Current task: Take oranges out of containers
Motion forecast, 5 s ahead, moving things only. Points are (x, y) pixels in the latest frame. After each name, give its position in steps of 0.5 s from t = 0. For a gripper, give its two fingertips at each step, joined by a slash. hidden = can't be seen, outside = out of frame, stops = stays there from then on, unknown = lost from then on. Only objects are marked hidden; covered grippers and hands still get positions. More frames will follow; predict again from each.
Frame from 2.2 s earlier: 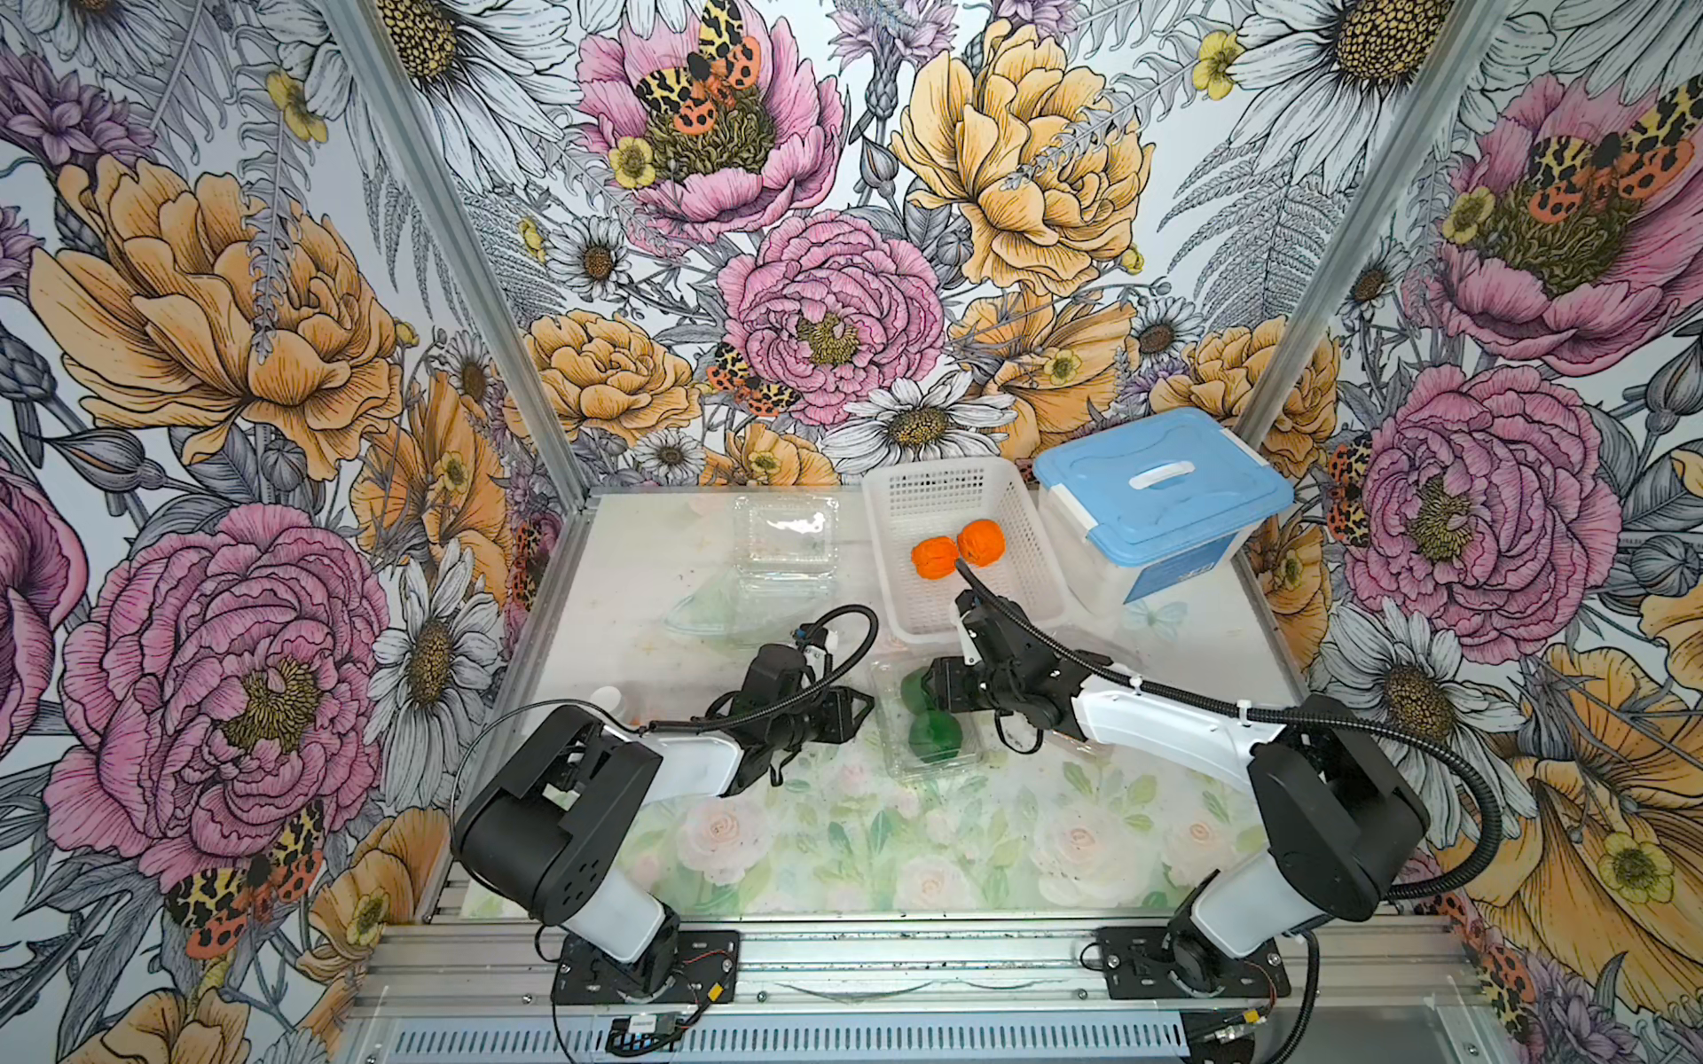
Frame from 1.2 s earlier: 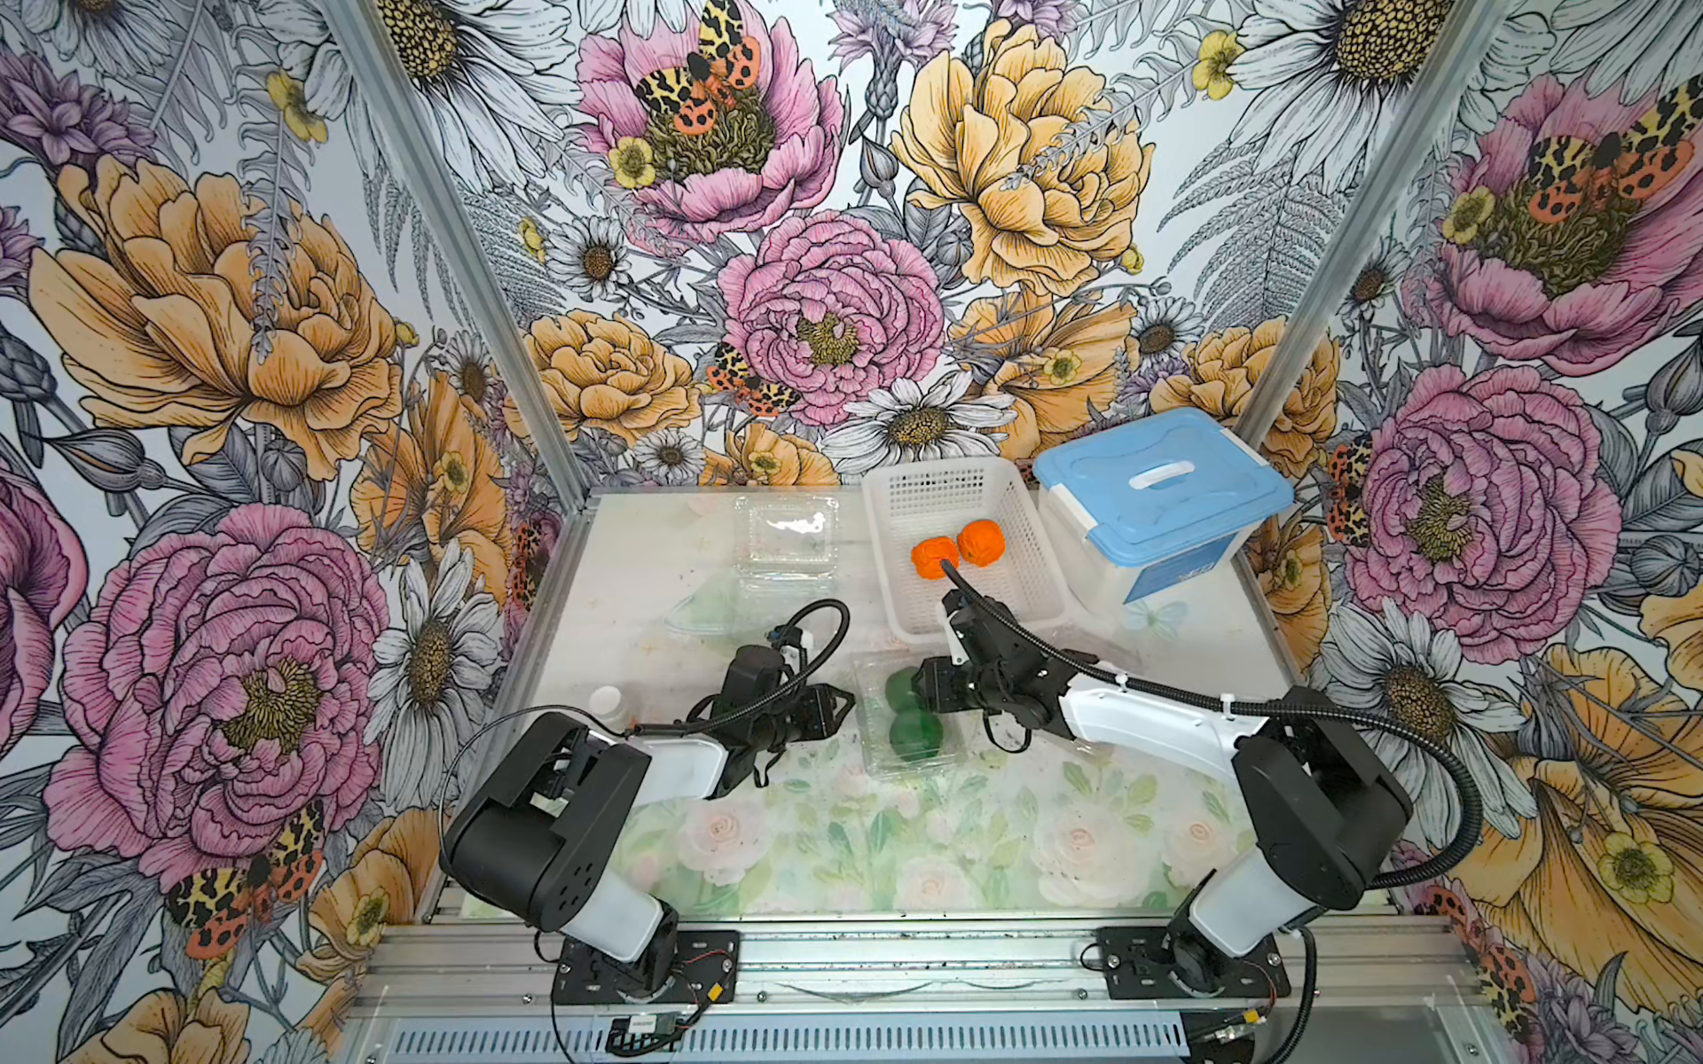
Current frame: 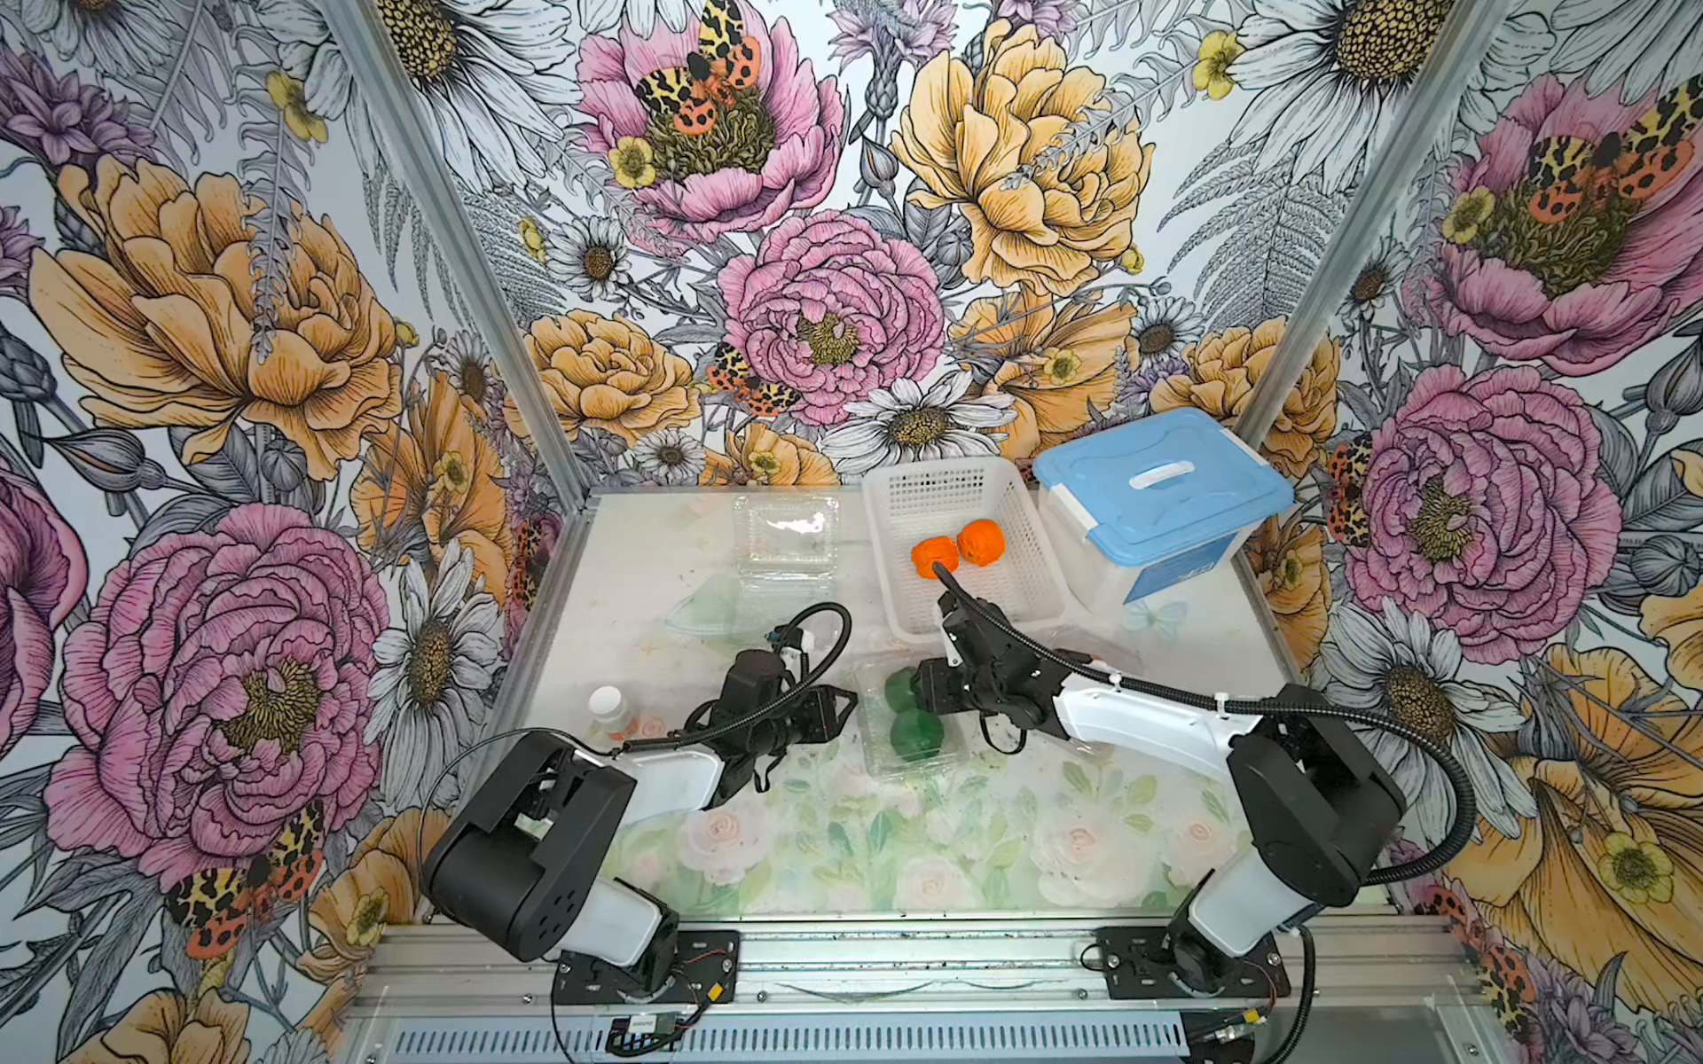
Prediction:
green citrus fruit: (907, 692) (907, 692) (903, 692) (895, 693) (888, 702) (882, 706) stops
green citrus fruit: (915, 734) (915, 734) (913, 735) (901, 738) (885, 746) (876, 750) stops
clear plastic clamshell: (913, 716) (913, 716) (910, 716) (898, 719) (889, 725) (884, 729) stops
robot's right gripper: (912, 684)/(942, 680) (912, 683)/(942, 679) (903, 683)/(933, 678) (898, 683)/(928, 678) (917, 661)/(947, 658) (917, 672)/(950, 667) (887, 677)/(923, 666) (845, 698)/(886, 684) (846, 685)/(881, 672) stops

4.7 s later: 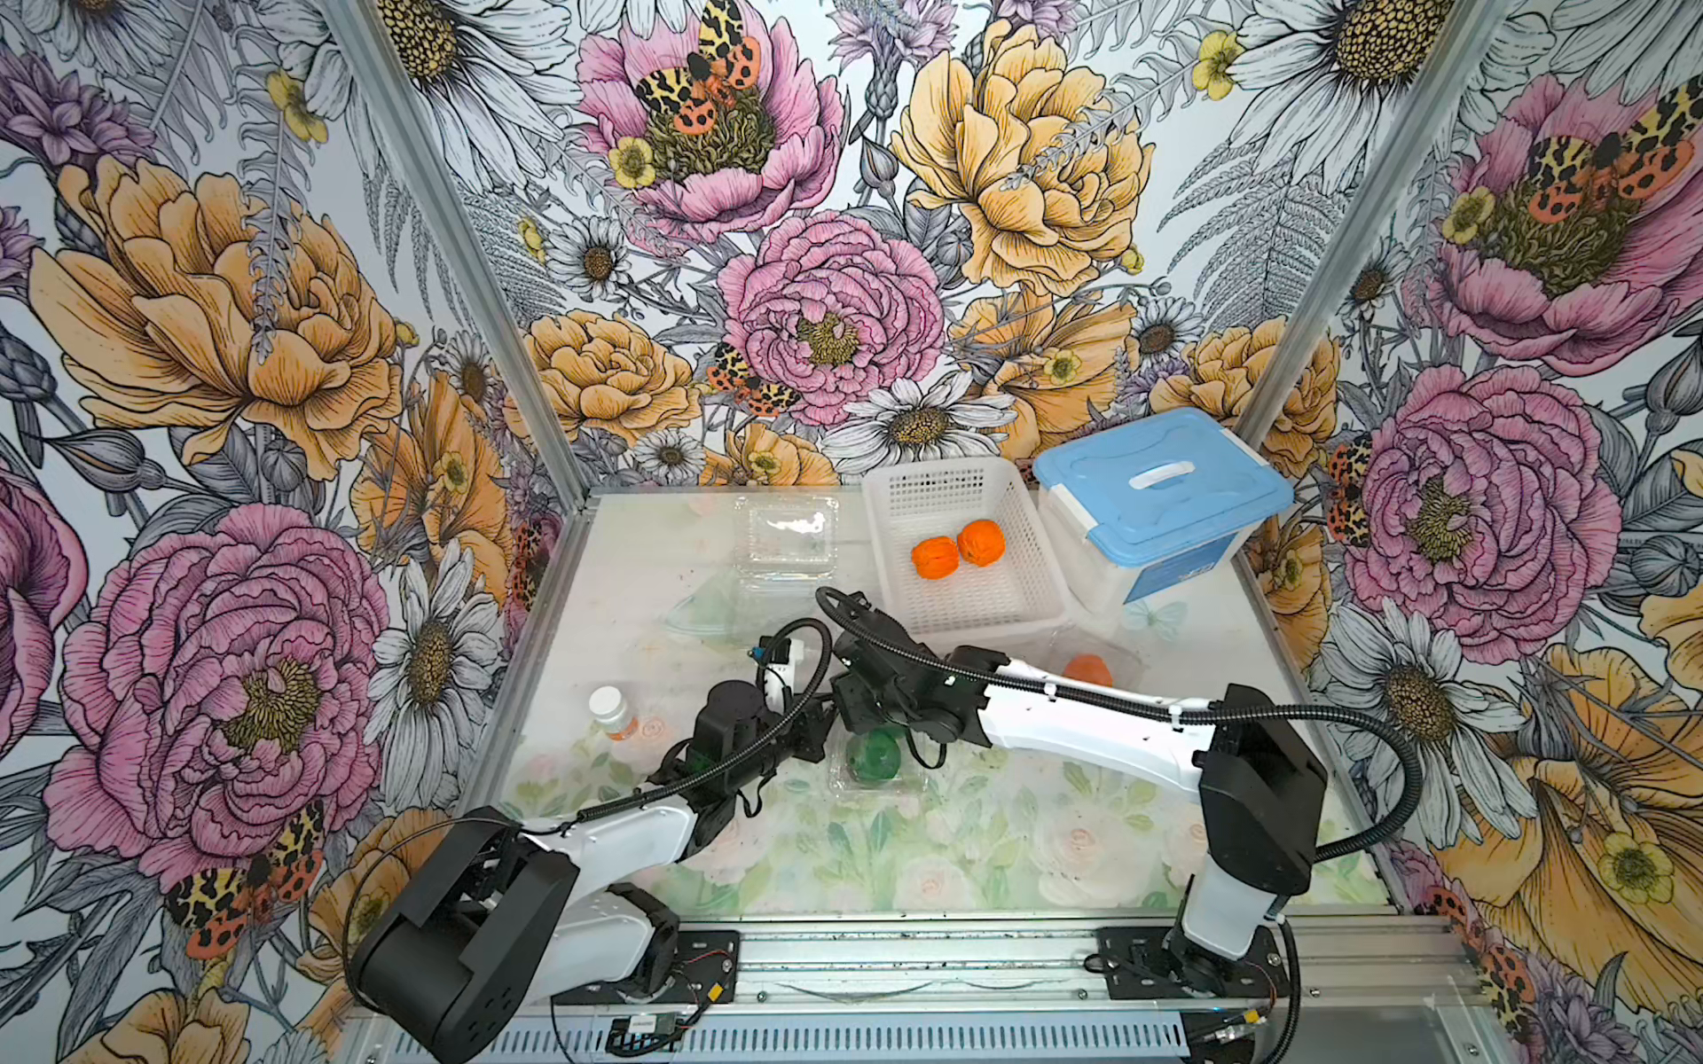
robot's right gripper: (839, 689)/(876, 673) (837, 690)/(856, 681) (845, 689)/(846, 689) (854, 686)/(855, 685) (887, 680)/(888, 680) (853, 690)/(888, 678) (831, 685)/(873, 670) (840, 678)/(882, 663) (851, 680)/(854, 679) (863, 679)/(864, 678) (878, 674)/(879, 674)

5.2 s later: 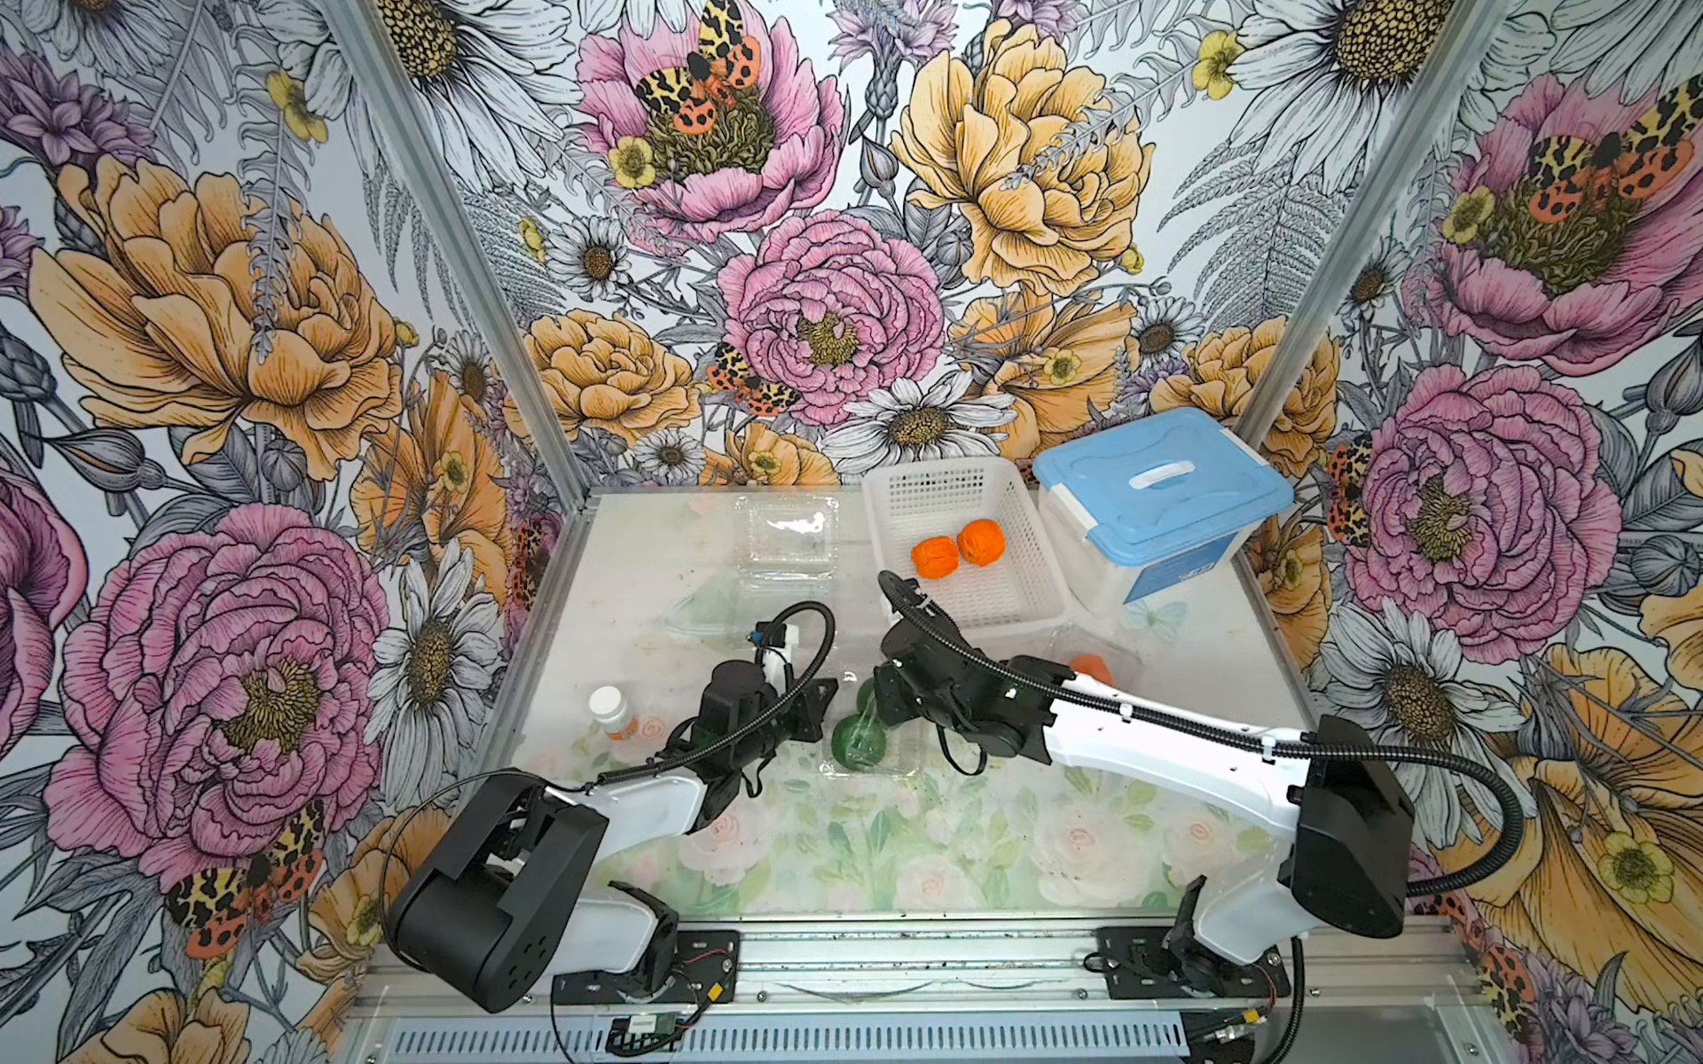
green citrus fruit: (881, 702) (876, 710) (881, 718) (881, 717) (890, 706) (912, 682) (934, 658) (980, 683) (1062, 783) (1118, 860) (1112, 847)
clear plastic clamshell: (873, 721) (886, 721) (913, 731) stops
robot's left gripper: (835, 685)/(837, 685) (825, 690)/(834, 690) (797, 676)/(843, 678) (770, 666)/(825, 673) (769, 670)/(825, 676) (770, 671)/(825, 676) (770, 674)/(826, 679) (771, 676)/(827, 681) (777, 675)/(832, 683) (806, 669)/(864, 693) (856, 684)/(908, 726)
robot's right gripper: (887, 666)/(888, 666) (902, 657)/(928, 651) (930, 642)/(971, 636) (873, 698)/(920, 683) (863, 714)/(898, 702) (866, 710)/(891, 701) (896, 643)/(919, 639) (952, 556)/(979, 558) (981, 653)/(1015, 653) (1011, 693)/(1049, 694) (1039, 652)/(1081, 660)

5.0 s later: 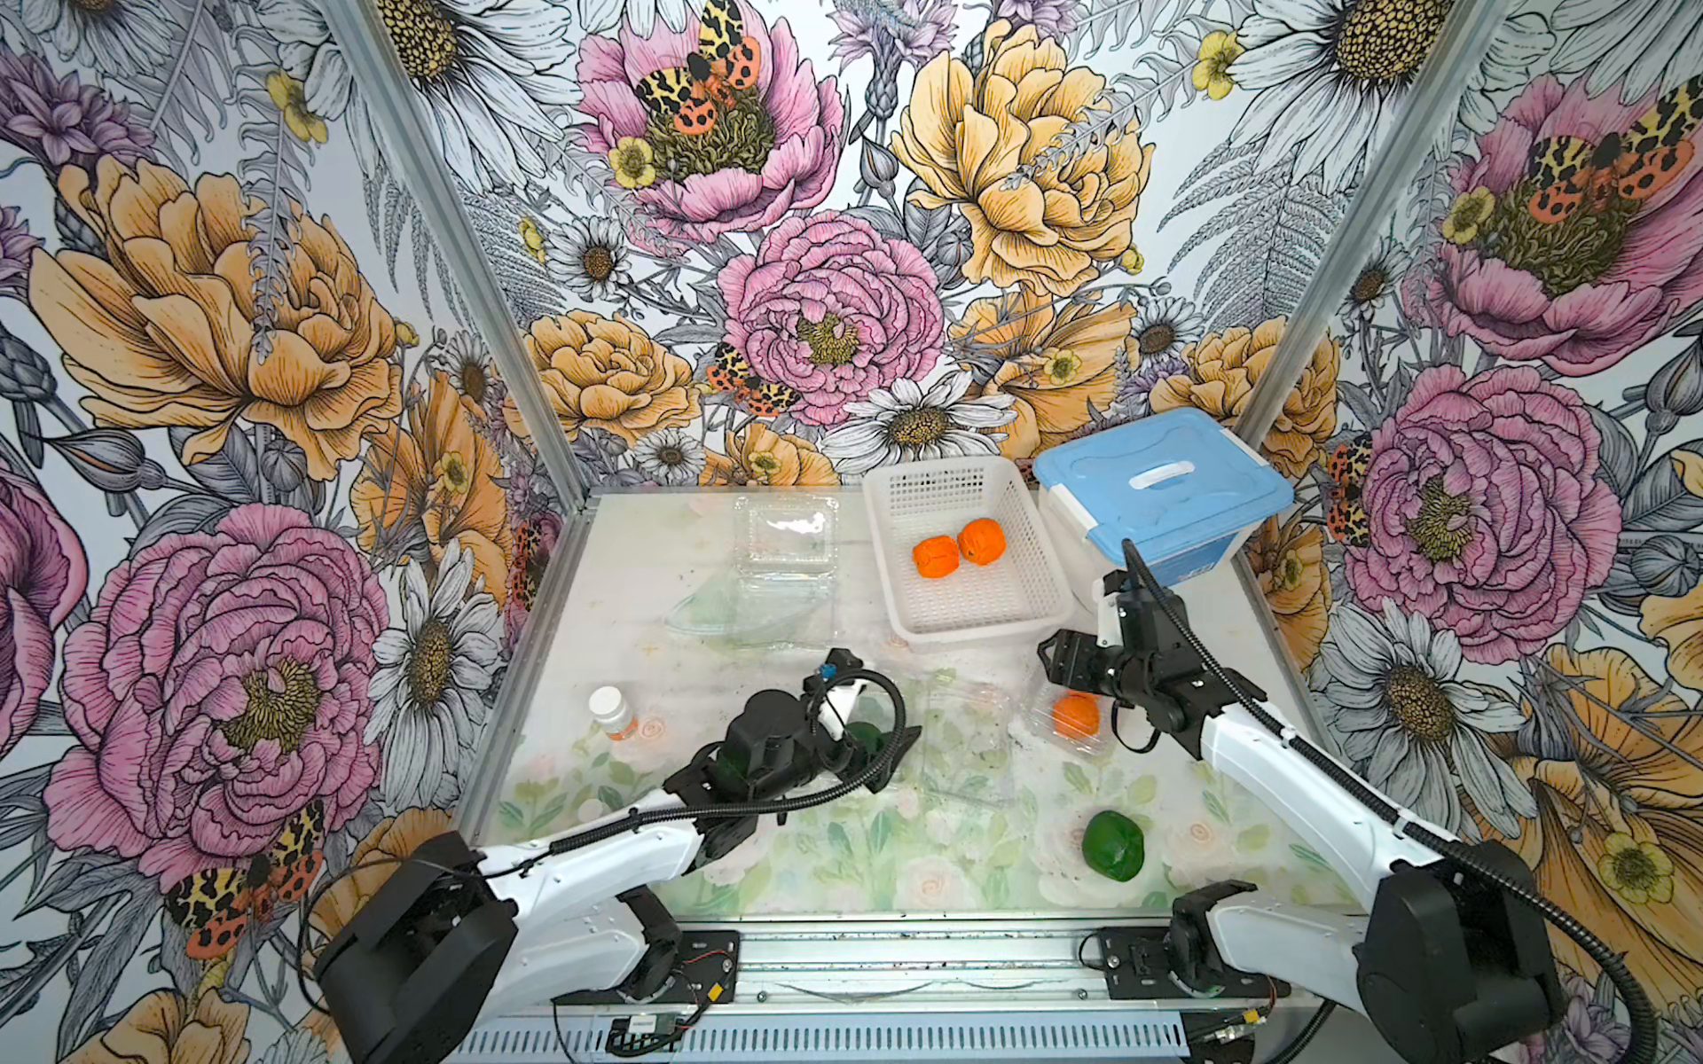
green citrus fruit: (1112, 846) (1104, 838) (1090, 828) (1086, 827) (1086, 825) (1082, 795) (1029, 688) (953, 548) (947, 592) (945, 606) (945, 606)
robot's left gripper: (867, 686)/(918, 731) (1028, 739)/(1071, 805) (1062, 762)/(1113, 822) (1066, 786)/(1111, 838) (1073, 799)/(1108, 838) (1063, 784)/(1096, 818) (1014, 651)/(1051, 671) (945, 552)/(981, 558) (897, 538)/(964, 550) (771, 653)/(841, 661) (755, 701)/(819, 722)
robot's right gripper: (1042, 647)/(1086, 657) (1088, 603)/(1138, 624) (1104, 607)/(1157, 632) (1110, 608)/(1161, 634) (1111, 607)/(1161, 634) (1110, 611)/(1159, 638) (1108, 616)/(1157, 644) (1094, 625)/(1137, 650) (1056, 631)/(1102, 645) (930, 689)/(977, 678) (855, 730)/(904, 711)

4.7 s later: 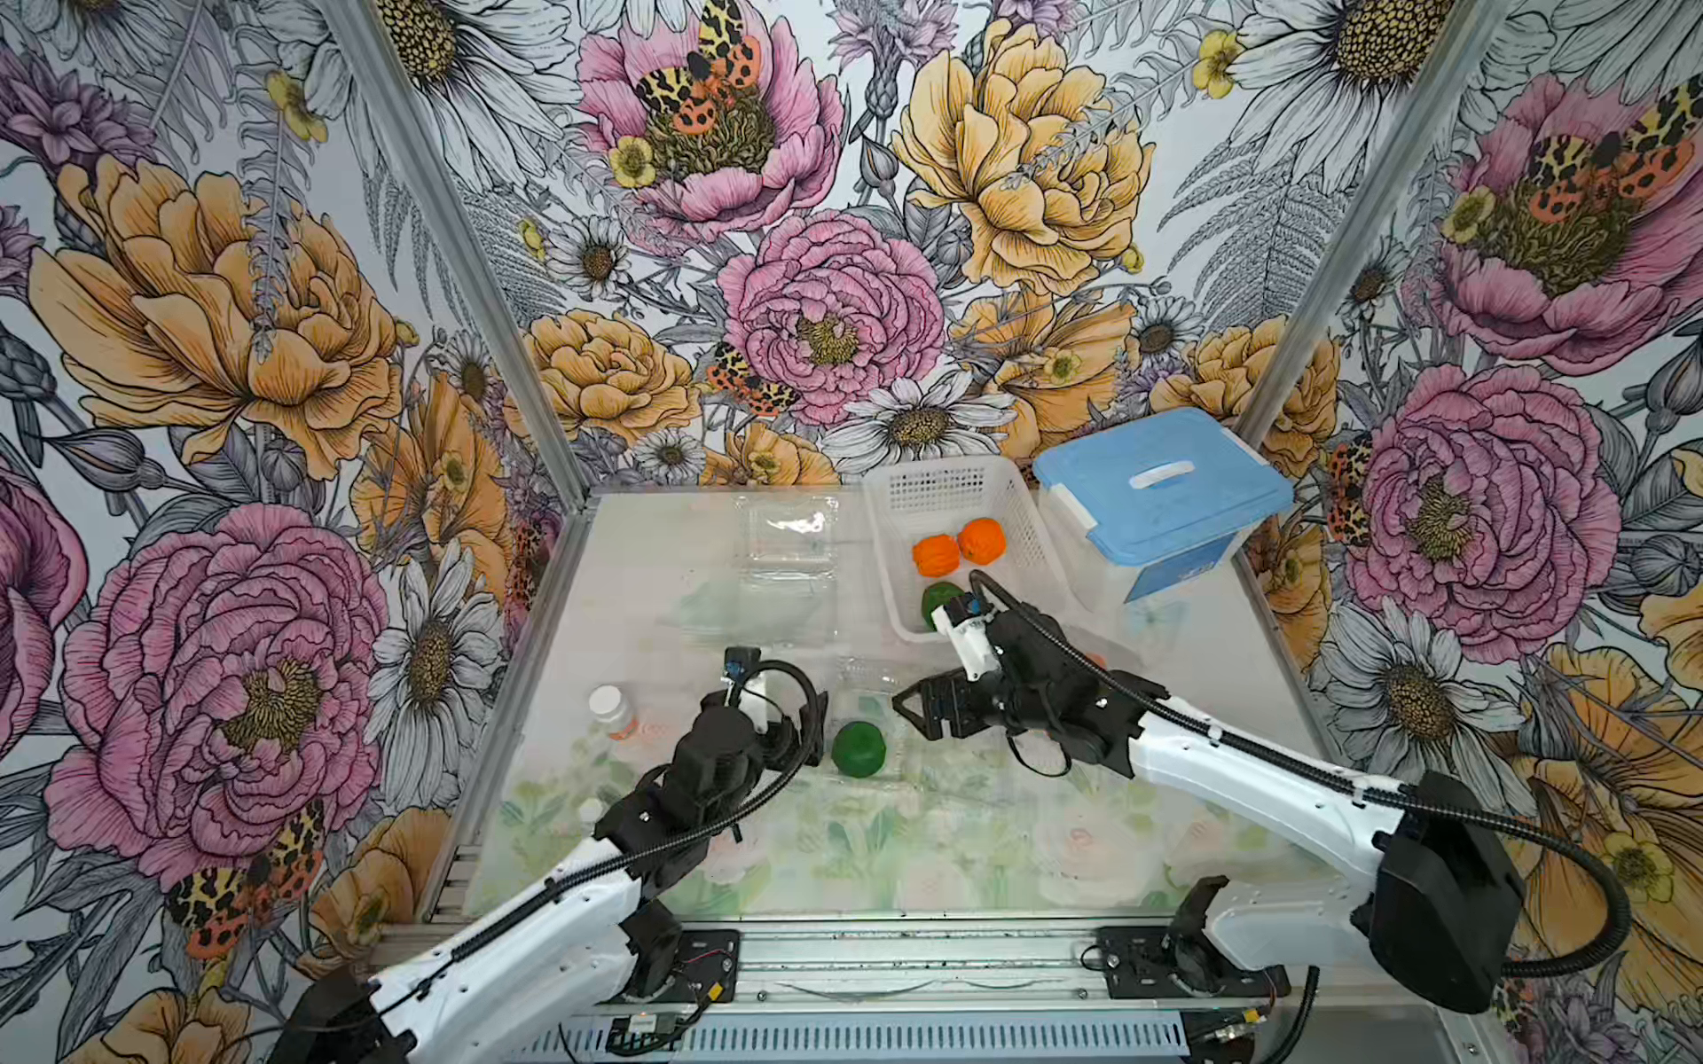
green citrus fruit: (860, 750) (857, 753) (857, 753) (857, 750) (857, 745) (857, 740) (875, 704) (898, 659) (937, 596) (982, 593) (968, 593)
robot's left gripper: (756, 685)/(824, 696) (749, 696)/(813, 716) (749, 700)/(814, 718) (748, 699)/(813, 717) (747, 699)/(812, 717) (746, 699)/(811, 716) (746, 699)/(811, 716) (745, 698)/(810, 716) (743, 698)/(808, 714) (730, 646)/(798, 650) (805, 642)/(856, 652)
robot's right gripper: (897, 701)/(944, 685) (846, 736)/(895, 716) (841, 741)/(889, 722) (840, 742)/(886, 720) (842, 752)/(887, 727) (843, 743)/(879, 722) (852, 720)/(884, 704) (881, 656)/(915, 647) (927, 590)/(962, 587) (975, 534)/(1023, 536) (1009, 572)/(1054, 575)

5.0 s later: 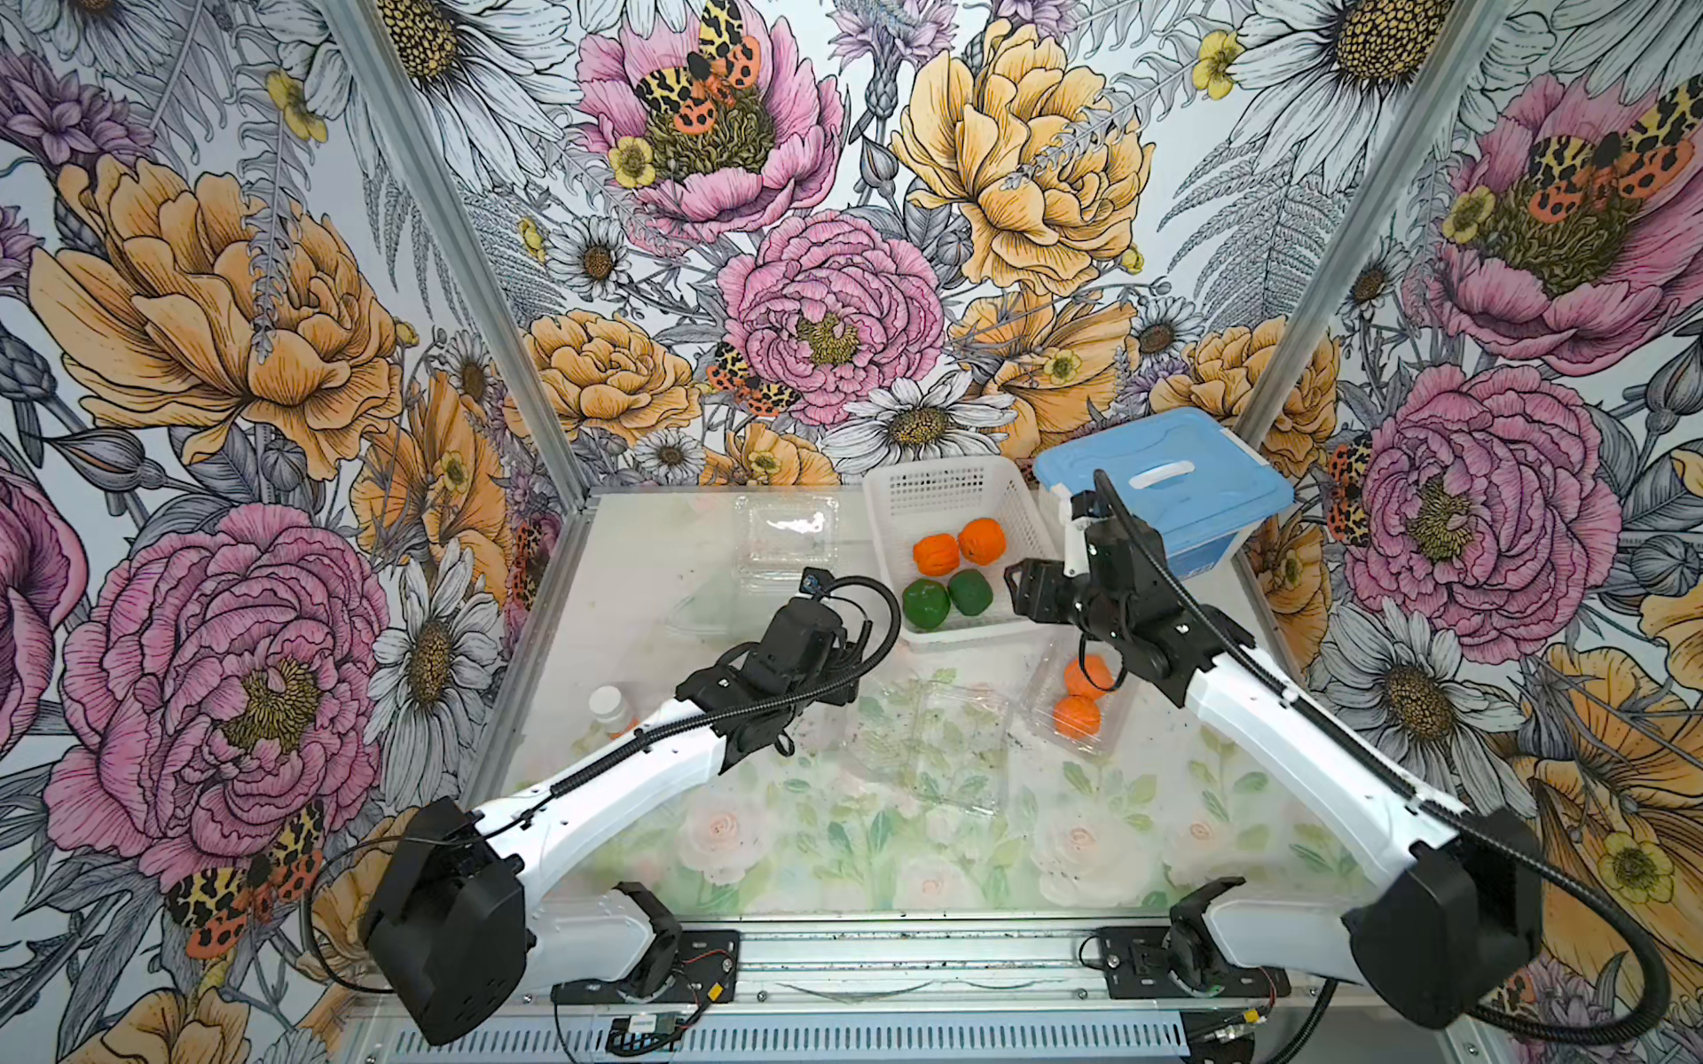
clear plastic clamshell: (918, 734) (918, 734) (914, 721) (837, 673) (773, 636) (757, 631) stops
clear plastic clamshell: (1080, 694) (1080, 694) (1080, 694) (1080, 694) (1080, 694) (1080, 694) (1077, 696) (1026, 697) (966, 703) (973, 706) (996, 710)
orange: (1086, 676) hidden hidden hidden hidden (1086, 676) (1084, 678) (1036, 678) (975, 685) (981, 687) (993, 689)
orange: (1075, 716) (1075, 716) (1075, 716) (1075, 716) (1075, 716) (1075, 716) (1073, 717) (1021, 717) (954, 722) (964, 725) (999, 728)
robot's left gripper: (805, 642)/(856, 652) (835, 649)/(872, 660) (824, 661)/(827, 662) (756, 630)/(758, 631) (706, 572)/(747, 574) (751, 588)/(826, 603) (793, 642)/(864, 668) (847, 677)/(911, 710) (845, 672)/(913, 698) (838, 674)/(904, 696) (894, 698)/(957, 733)
robot's right gripper: (1009, 572)/(1054, 575) (1034, 642)/(1077, 647) (1033, 659)/(1076, 664) (1035, 665)/(1084, 668) (1090, 656)/(1145, 673) (1128, 643)/(1187, 668) (1091, 654)/(1145, 668) (1023, 689)/(1074, 695) (997, 688)/(1046, 694) (1004, 669)/(1047, 680) (981, 657)/(1019, 668)

